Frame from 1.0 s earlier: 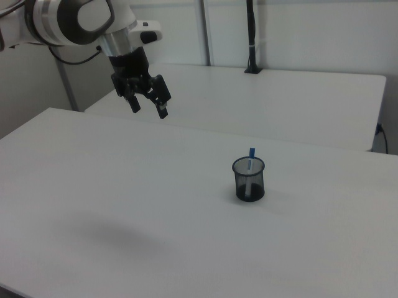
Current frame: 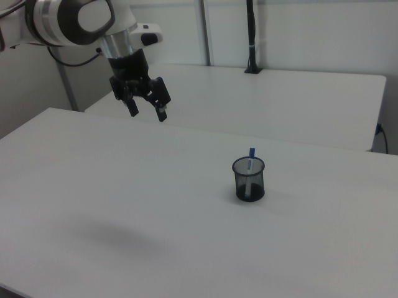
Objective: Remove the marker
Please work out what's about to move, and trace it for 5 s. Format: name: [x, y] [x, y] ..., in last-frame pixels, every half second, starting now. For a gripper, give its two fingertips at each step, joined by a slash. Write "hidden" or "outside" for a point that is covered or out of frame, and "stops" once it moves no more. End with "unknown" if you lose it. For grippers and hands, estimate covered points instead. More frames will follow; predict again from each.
blue and white marker: [249, 173] [249, 173] [249, 173] [249, 173] [244, 166] [233, 152] [223, 139] [205, 162] [187, 186] [181, 196] [183, 197]
gripper: [163, 119]/[137, 115] [214, 129]/[184, 130] [244, 137]/[216, 134] [258, 146]/[233, 142] [256, 156]/[247, 154] [257, 140]/[251, 139] [235, 120]/[229, 119] [189, 160]/[183, 158] [195, 179]/[190, 177] [198, 185]/[187, 180] [202, 167]/[180, 159]

